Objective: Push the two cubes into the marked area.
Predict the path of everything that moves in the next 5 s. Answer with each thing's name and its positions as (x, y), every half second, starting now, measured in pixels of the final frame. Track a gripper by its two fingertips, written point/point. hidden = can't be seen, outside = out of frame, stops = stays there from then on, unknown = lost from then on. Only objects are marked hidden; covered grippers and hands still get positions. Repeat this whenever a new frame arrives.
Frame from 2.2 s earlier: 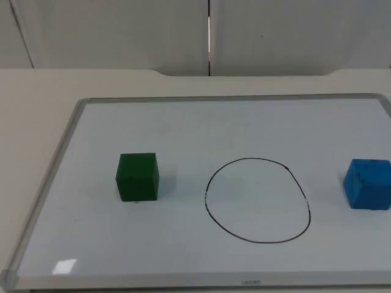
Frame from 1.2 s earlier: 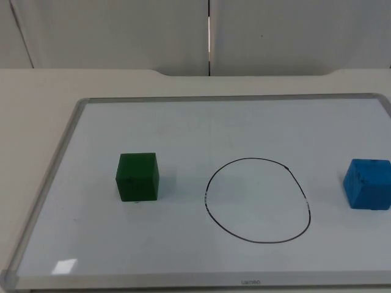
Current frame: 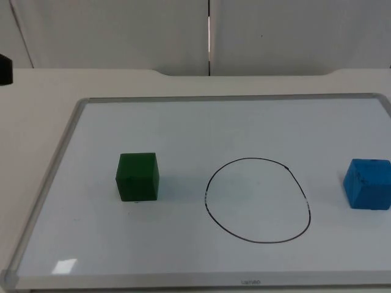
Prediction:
green cube: (137, 177) (137, 177) (137, 177) (137, 177) (137, 177) (137, 177) (144, 178) (155, 179) (166, 181) (170, 181) (182, 182)
robot's left gripper: (7, 72)/(7, 72) (29, 92)/(29, 92) (68, 141)/(68, 141) (87, 168)/(87, 168) (99, 176)/(99, 176) (107, 187)/(107, 187) (118, 182)/(118, 182) (132, 183)/(132, 183) (143, 189)/(143, 189) (148, 191)/(148, 191) (164, 189)/(164, 189)

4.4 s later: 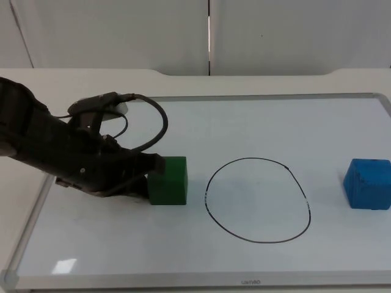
green cube: (167, 181) (180, 182) (191, 184) (196, 186) (200, 186) (203, 187) (220, 191) (223, 192) (236, 196) (245, 198) (249, 199)
robot's left gripper: (148, 192)/(148, 192) (156, 188)/(156, 188) (168, 186)/(168, 186) (176, 189)/(176, 189) (180, 188)/(180, 188) (183, 183)/(183, 183) (200, 184)/(200, 184) (204, 186)/(204, 186) (214, 187)/(214, 187) (227, 182)/(227, 182) (220, 177)/(220, 177)

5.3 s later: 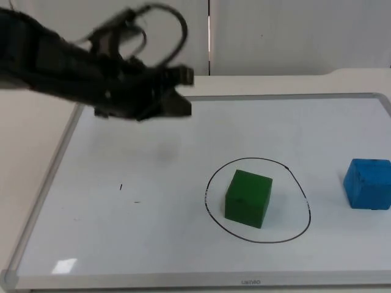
robot's left gripper: (190, 111)/(190, 111) outside outside outside outside outside outside outside outside outside outside

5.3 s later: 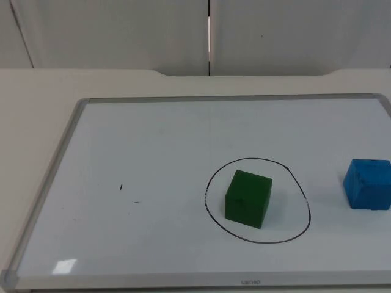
blue cube: (370, 184) (370, 184) (370, 184) (370, 184) (370, 184) (370, 184) (370, 184) (370, 184) (362, 185) (356, 185) (349, 185)

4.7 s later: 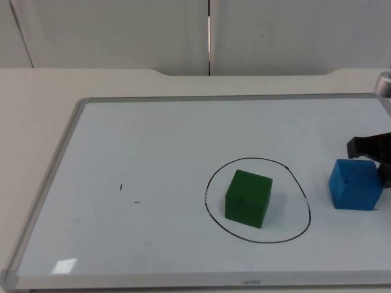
blue cube: (356, 185) (344, 185) (328, 186) (309, 187) (297, 190) (296, 190) (296, 189) (287, 190) (282, 191) stops
robot's right gripper: outside outside (373, 191)/(374, 191) (357, 188)/(358, 188) (345, 188)/(346, 188) (345, 188)/(346, 188) (343, 185)/(344, 185) (338, 184)/(338, 184) (339, 191)/(339, 191) outside outside

